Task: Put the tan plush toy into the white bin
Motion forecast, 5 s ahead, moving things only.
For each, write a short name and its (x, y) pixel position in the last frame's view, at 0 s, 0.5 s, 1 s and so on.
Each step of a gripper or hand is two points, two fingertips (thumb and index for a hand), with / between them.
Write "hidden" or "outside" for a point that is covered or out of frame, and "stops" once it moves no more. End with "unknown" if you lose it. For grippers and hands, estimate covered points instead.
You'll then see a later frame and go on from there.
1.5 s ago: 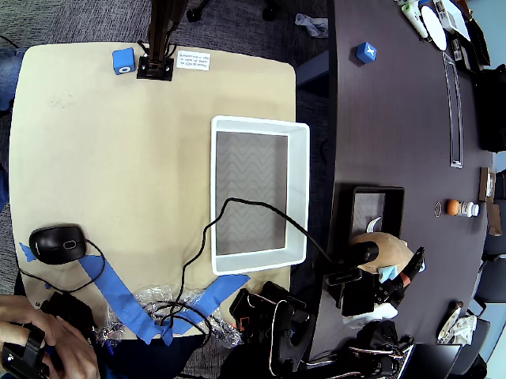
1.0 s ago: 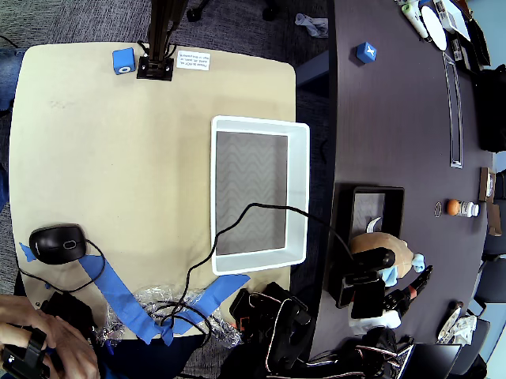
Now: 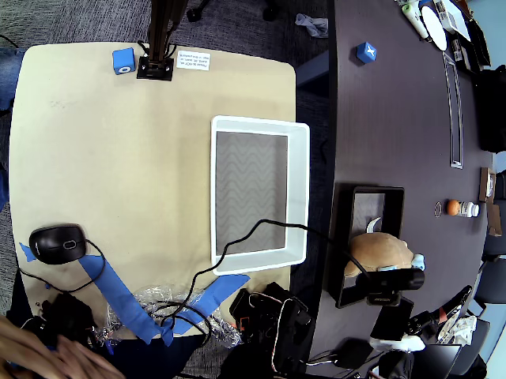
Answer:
black robot gripper: (470, 287)/(416, 278) (464, 293)/(408, 287) (458, 299)/(400, 295) (444, 278)/(393, 282) (431, 258)/(385, 268) (417, 239)/(376, 257) (410, 239)/(372, 257) (400, 242)/(369, 257) (386, 249)/(370, 257) (382, 251)/(371, 258) (384, 252)/(374, 259)
hand on the left: (32, 376)/(63, 374) (44, 376)/(81, 375) (57, 376)/(99, 377) (72, 366)/(119, 348) (87, 356)/(140, 320) (104, 346)/(162, 295) (109, 344)/(161, 291) (106, 344)/(154, 299) (105, 343)/(149, 307) (100, 344)/(142, 313) (78, 355)/(124, 330)
hand on the right: (62, 373)/(58, 338) (80, 376)/(85, 355) (99, 377)/(113, 372) (120, 377)/(126, 363) (141, 375)/(138, 355) (160, 373)/(153, 350) (162, 372)/(154, 348) (160, 373)/(152, 348) (159, 373)/(151, 348) (153, 373)/(147, 347) (128, 372)/(130, 346)

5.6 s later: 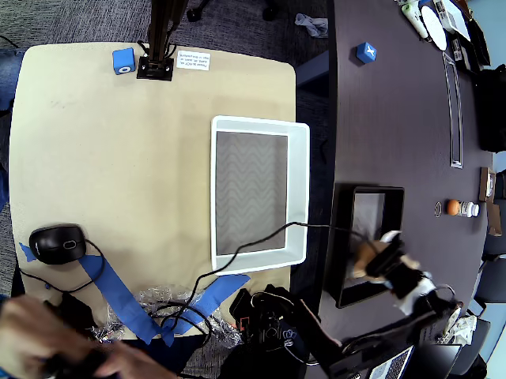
tan plush toy: (387, 263) (365, 244) (342, 225) (319, 218) (295, 215) (276, 211) (274, 209) (272, 207) (269, 203) (267, 199) (267, 199)
black robot gripper: (387, 253)/(378, 260) (375, 244)/(363, 250) (363, 235)/(348, 240) (338, 226)/(323, 234) (309, 218)/(295, 228) (286, 211)/(272, 223) (283, 209)/(269, 221) (280, 207)/(266, 219) (286, 191)/(259, 217) (305, 179)/(260, 219) (366, 205)/(301, 241)
hand on the right: (99, 372)/(111, 344) (55, 359)/(61, 326) (10, 347)/(11, 308) (2, 334)/(2, 295) (2, 321)/(3, 284) (1, 310)/(4, 274) (1, 306)/(4, 270) (0, 301)/(4, 266) (1, 307)/(4, 270) (3, 320)/(4, 282) (12, 347)/(12, 308)

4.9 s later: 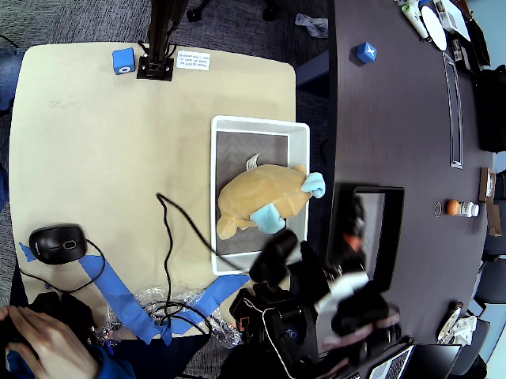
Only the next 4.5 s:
black robot gripper: (357, 197)/(293, 235) (402, 240)/(336, 262) (423, 249)/(365, 254) (427, 253)/(370, 254) stops
hand on the left: outside (2, 359)/(24, 325) (13, 332)/(40, 332) (17, 336)/(44, 334) (9, 339)/(45, 335) (4, 324)/(44, 334) (3, 324)/(42, 329) stops
hand on the right: (9, 346)/(9, 307) (27, 351)/(21, 310) (37, 354)/(33, 310) stops

